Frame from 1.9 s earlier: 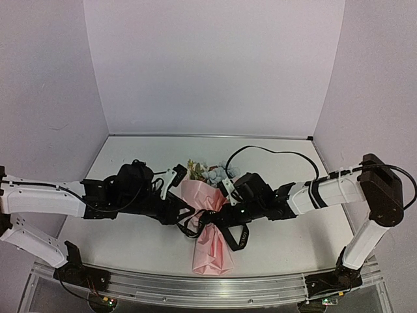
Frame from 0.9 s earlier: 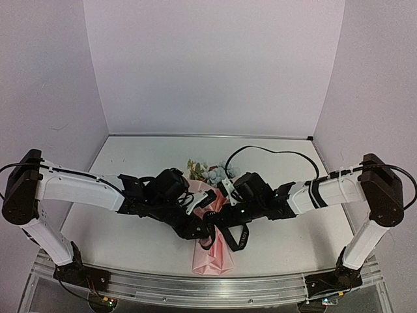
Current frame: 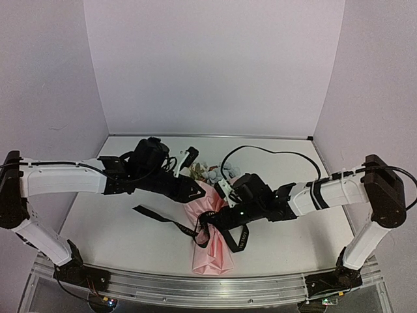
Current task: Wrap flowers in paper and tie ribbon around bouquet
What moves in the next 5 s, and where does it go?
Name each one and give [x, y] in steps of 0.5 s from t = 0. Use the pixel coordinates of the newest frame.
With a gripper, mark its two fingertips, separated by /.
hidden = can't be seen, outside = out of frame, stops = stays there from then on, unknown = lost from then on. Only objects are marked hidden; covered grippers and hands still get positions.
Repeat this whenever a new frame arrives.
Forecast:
bouquet in pink paper: [211, 215] [211, 215] [211, 215] [211, 215] [211, 215] [211, 215] [209, 212] [209, 210] [210, 210] [210, 209] [209, 205]
black printed ribbon: [204, 228] [203, 226] [203, 227] [203, 227] [203, 226] [203, 225] [204, 220] [205, 217] [206, 217] [206, 215] [206, 212]
left gripper: [206, 192]/[204, 196] [211, 211]/[206, 215] [214, 213]/[210, 216] [214, 214]/[210, 217] [213, 212]/[210, 214] [213, 209]/[210, 212] [214, 206]/[209, 211] [217, 206]/[213, 211] [221, 207]/[218, 211] [222, 204]/[218, 208] [221, 197]/[216, 204]
right gripper: [207, 218]/[208, 222] [208, 219]/[210, 223] [210, 219]/[211, 223] [210, 217]/[211, 221] [210, 215]/[211, 220] [210, 213]/[212, 218] [211, 209]/[212, 215] [213, 204]/[214, 210] [214, 200]/[216, 207] [214, 197]/[216, 204] [214, 193]/[216, 199]

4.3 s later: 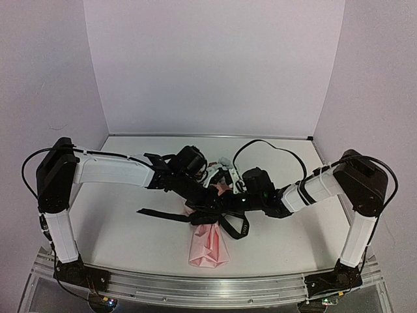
bouquet in pink paper: [210, 210] [210, 207] [209, 204] stops
black printed ribbon: [206, 217] [206, 213] [206, 210] [207, 208] [207, 209] [206, 209] [203, 211] [201, 211] [199, 210] [197, 211] [196, 213]
left gripper: [222, 207]/[219, 211] [221, 200]/[217, 206] [221, 194]/[216, 201] [220, 189]/[214, 197] [220, 186]/[215, 196] [223, 185]/[217, 195] [218, 188]/[214, 200] [214, 186]/[209, 202] [203, 200]/[200, 208] [196, 193]/[194, 196] [199, 184]/[197, 188]
right gripper: [214, 200]/[216, 206] [214, 195]/[216, 201] [214, 190]/[216, 196] [214, 188]/[215, 193] [211, 190]/[213, 195] [212, 192]/[213, 196] [207, 194]/[209, 197] [203, 193]/[205, 197] [200, 194]/[201, 197] [203, 199]/[203, 203] [207, 213]/[204, 216]

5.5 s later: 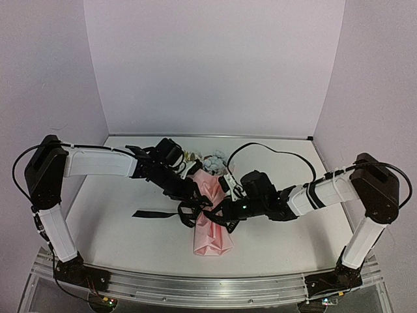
bouquet in pink paper: [208, 202] [208, 202] [208, 202] [208, 202] [207, 198] [207, 198] [203, 198] [195, 212] stops
black printed ribbon: [196, 213] [196, 213] [196, 213] [197, 212] [195, 210] [195, 209] [190, 211] [183, 224] [182, 224] stops
left gripper: [201, 199]/[197, 204] [201, 197]/[196, 204] [202, 198]/[197, 205] [204, 194]/[201, 198] [205, 193]/[202, 196] [205, 191]/[202, 194] [197, 200]/[195, 204] [200, 208]/[197, 211] [197, 202]/[195, 204] [194, 205]/[191, 208] [191, 208]/[187, 211]
right gripper: [208, 213]/[204, 213] [209, 211]/[204, 212] [210, 210]/[205, 211] [207, 204]/[208, 209] [207, 197]/[208, 204] [207, 195]/[207, 202] [198, 200]/[198, 208] [194, 213]/[195, 219] [192, 215]/[194, 219] [189, 214]/[190, 219] [186, 214]/[187, 218]

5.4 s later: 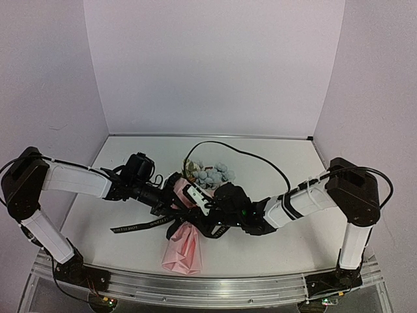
left gripper: [189, 210]/[184, 214] [189, 202]/[184, 208] [186, 194]/[183, 200] [180, 193]/[177, 197] [178, 197]/[176, 200] [183, 202]/[180, 207] [185, 205]/[182, 209] [186, 208]/[182, 211] [186, 208]/[182, 212] [186, 208]/[183, 212] [190, 209]/[186, 213]

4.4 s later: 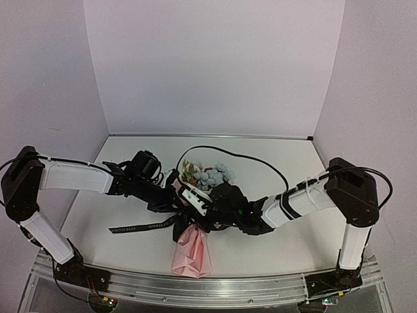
black printed ribbon: [180, 223] [183, 223] [186, 224] [189, 223] [193, 221] stops
left gripper: [186, 208]/[182, 211] [189, 209]/[186, 212] [193, 210]/[189, 214] [196, 210]/[192, 214] [199, 209]/[194, 213] [201, 207]/[197, 212] [200, 201]/[195, 207] [190, 198]/[186, 202] [195, 202]/[191, 207] [199, 205]/[194, 210] [200, 203]/[195, 209]
right gripper: [182, 211]/[184, 217] [187, 211]/[188, 216] [191, 210]/[192, 216] [195, 208]/[196, 214] [195, 202]/[196, 208] [195, 197]/[197, 202] [195, 198]/[197, 203] [195, 198]/[197, 203] [197, 199]/[199, 204] stops

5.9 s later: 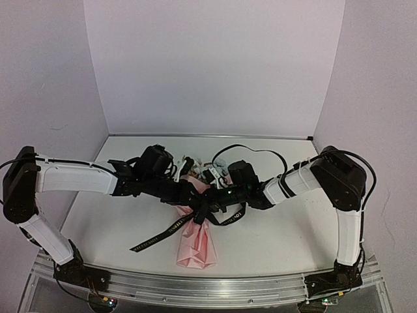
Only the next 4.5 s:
bouquet in pink paper: [200, 209] [200, 209] [200, 209] [201, 209] [201, 209] [199, 209] [195, 207] stops
black printed ribbon: [195, 218] [194, 218] [194, 217] [195, 217] [194, 218] [192, 218] [189, 217] [186, 217] stops
left gripper: [203, 199]/[197, 205] [193, 203]/[190, 207] [190, 201]/[188, 204] [192, 200]/[189, 203] [191, 201]/[188, 204] [188, 202]/[185, 205] [188, 197]/[185, 200] stops
right gripper: [197, 198]/[199, 203] [197, 198]/[199, 203] [195, 197]/[197, 202] [194, 196]/[196, 201] [195, 197]/[197, 203] [197, 199]/[200, 207] [205, 201]/[208, 207] [207, 210]/[209, 215] [208, 217]/[210, 222] [201, 211]/[205, 220]

